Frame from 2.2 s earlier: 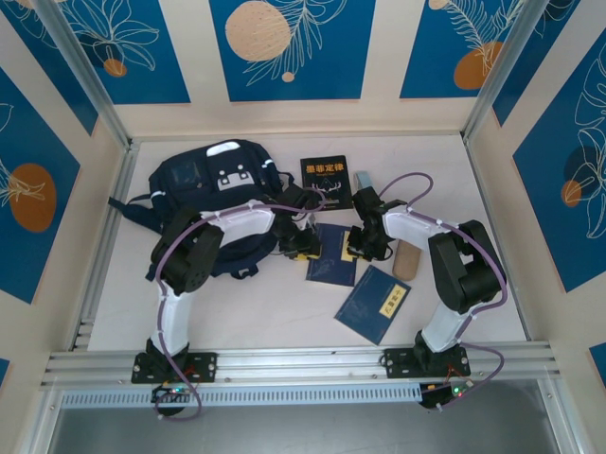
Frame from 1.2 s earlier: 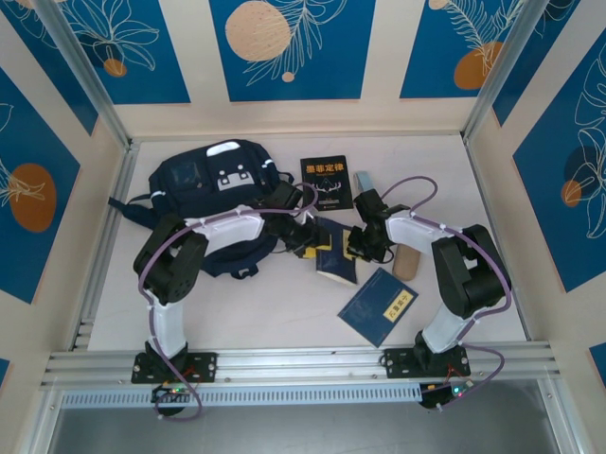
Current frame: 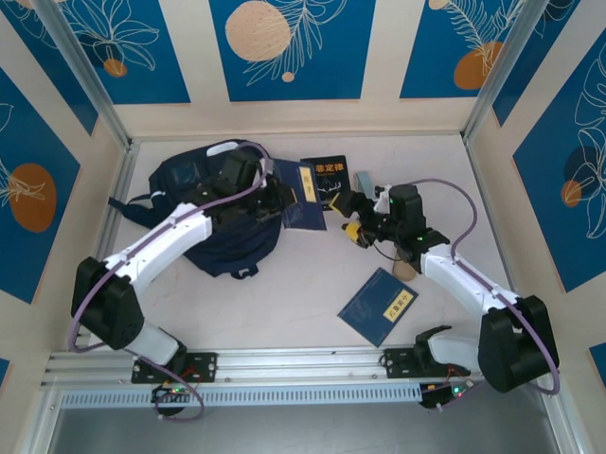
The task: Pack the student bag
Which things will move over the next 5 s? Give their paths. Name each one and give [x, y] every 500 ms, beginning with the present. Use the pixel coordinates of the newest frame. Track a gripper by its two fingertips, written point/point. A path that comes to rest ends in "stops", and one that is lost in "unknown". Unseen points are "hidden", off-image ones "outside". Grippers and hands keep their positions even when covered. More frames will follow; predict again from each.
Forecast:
navy book with yellow label: [299, 195] [289, 173] [286, 167] [305, 177] [336, 190] [337, 197] [337, 201] [337, 204] [333, 210] [278, 220] hidden
left gripper: [295, 201]/[291, 205] [288, 175]/[283, 183] [282, 168]/[278, 178] [274, 184]/[263, 199] [259, 225]/[237, 222] [252, 232]/[232, 222] [246, 231]/[232, 222] [242, 225]/[236, 221] [235, 202]/[231, 200] [237, 191]/[232, 190] [236, 191]/[231, 189]
right gripper: [329, 204]/[343, 228] [310, 185]/[314, 209] [296, 177]/[298, 194] [315, 187]/[321, 198] [346, 204]/[350, 210] [346, 210]/[351, 215] [347, 213]/[351, 219] [347, 216]/[351, 222] [342, 222]/[347, 227] [290, 228]/[295, 232] [269, 223]/[275, 230]

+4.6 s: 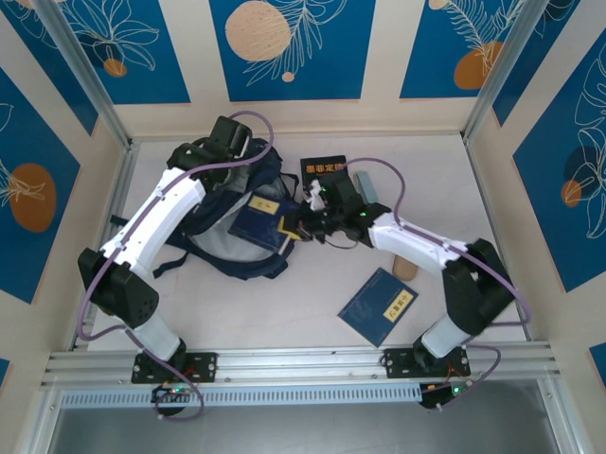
navy backpack: [224, 210] [225, 211] [225, 212] [225, 213] [211, 217] [203, 219] stops
black book with orange title: [327, 184] [327, 184] [327, 184] [327, 184] [327, 184] [327, 184] [329, 185] [333, 202] [334, 231] [331, 241] [331, 241]
left gripper: [238, 190]/[233, 188] [236, 191]/[231, 189] [234, 191]/[229, 190] [232, 192]/[227, 191] [237, 203]/[231, 211] [242, 211]/[235, 223] [247, 214]/[239, 226] [252, 215]/[244, 227] [267, 218]/[259, 230] [308, 229]/[297, 238] [322, 242]/[308, 244]
right gripper: [277, 229]/[282, 234] [267, 222]/[274, 229] [257, 214]/[265, 224] [247, 207]/[257, 219] [278, 198]/[288, 204] [295, 194]/[306, 197] [298, 199]/[309, 199] [306, 215]/[319, 215] [312, 240]/[326, 240] [333, 231]/[344, 238] [353, 234]/[359, 241]

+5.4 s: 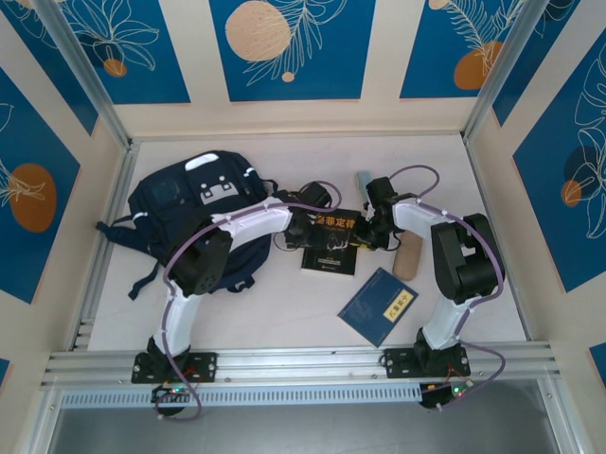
black book with orange title: [331, 242] [331, 241] [330, 241] [321, 237] [299, 226] [275, 227] [274, 236] [277, 238] [276, 233] [265, 210] [261, 193]
left gripper: [325, 245]/[306, 246] [328, 244]/[305, 247] [330, 244]/[305, 247] [319, 236]/[294, 243] [291, 216]/[268, 233] [263, 210]/[242, 234] [255, 229]/[235, 248] [257, 238]/[244, 249] [259, 235]/[252, 240] [254, 214]/[251, 219] [253, 200]/[250, 206]
right gripper: [353, 236]/[358, 245] [354, 233]/[351, 242] [354, 232]/[348, 240] [342, 227]/[339, 233] [314, 213]/[315, 218] [285, 211]/[289, 217] [291, 229]/[295, 233] [295, 235]/[300, 239] [300, 229]/[307, 236] [312, 202]/[325, 221] [295, 192]/[304, 217]

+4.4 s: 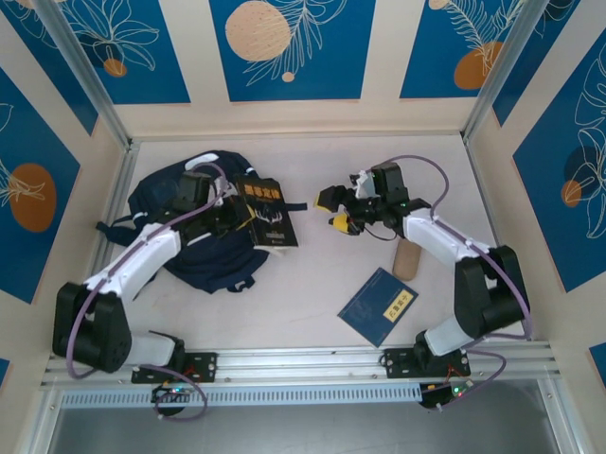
navy backpack: [203, 219] [203, 219] [203, 219] [203, 219] [203, 219] [203, 219] [204, 219] [208, 218] [212, 218] [224, 219] [238, 221]
black book with orange title: [266, 214] [262, 196] [258, 178] [256, 175] [273, 183] [307, 198] [321, 213] [325, 212] [330, 212] [312, 217] [290, 224]
left gripper: [255, 217]/[251, 221] [254, 202]/[250, 208] [252, 188]/[249, 195] [252, 185]/[246, 196] [252, 194]/[244, 208] [251, 218]/[237, 225] [248, 238]/[230, 232] [245, 226]/[234, 222] [243, 215]/[237, 212] [249, 206]/[244, 203] [257, 197]/[252, 195]
right gripper: [315, 204]/[329, 221] [298, 194]/[309, 217] [281, 184]/[288, 213] [276, 184]/[281, 206] [291, 191]/[297, 202] [319, 204]/[325, 212] [331, 219]/[337, 226] [335, 219]/[341, 226] [339, 219]/[345, 226] [324, 223]/[329, 230] [304, 228]/[309, 235]

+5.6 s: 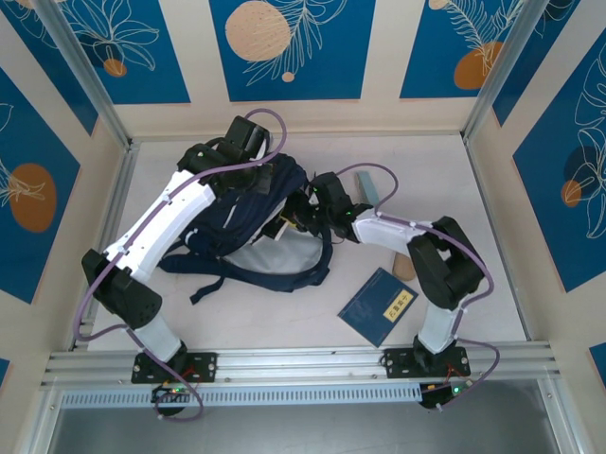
navy backpack: [249, 222] [249, 222] [239, 223] [224, 223] stops
blue book with yellow label: [378, 306] [378, 306] [378, 306] [378, 306] [365, 300] [343, 286] [335, 280] [335, 280] [336, 280] stops
left gripper: [265, 191]/[260, 189] [266, 193]/[261, 192] [260, 208]/[253, 206] [258, 225]/[247, 228] [270, 221]/[260, 233] [286, 227]/[276, 239] [316, 240]/[305, 250] [334, 262]/[319, 264] [334, 270]/[317, 269] [340, 265]/[323, 265] [346, 259]/[329, 261]
right gripper: [279, 217]/[284, 223] [279, 221]/[291, 232] [299, 234]/[316, 245] [337, 260]/[361, 269] [335, 268]/[368, 281] [324, 255]/[351, 267] [342, 253]/[357, 261] [355, 270]/[361, 274] stops

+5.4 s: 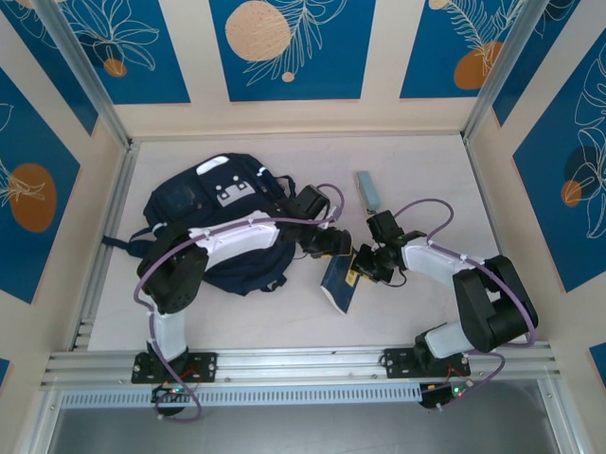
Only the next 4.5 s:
blue book with yellow label: [342, 277] [324, 245] [307, 212] [296, 190] [295, 184] [290, 185] [311, 199] [330, 207] [331, 211] [331, 214]
left gripper: [350, 254]/[333, 257] [326, 229]/[313, 233] [301, 203]/[293, 209] [285, 185]/[280, 192] [283, 180]/[278, 187] [276, 183]/[268, 199] [264, 204]/[255, 219] [256, 243]/[236, 238] [258, 249]/[239, 240] [264, 253]/[246, 243]
right gripper: [351, 269]/[357, 273] [342, 242]/[347, 256] [332, 216]/[337, 238] [323, 197]/[327, 224] [314, 191]/[315, 218] [309, 199]/[312, 212] [329, 204]/[333, 214] [347, 214]/[351, 219] [347, 218]/[351, 224] [347, 219]/[351, 225]

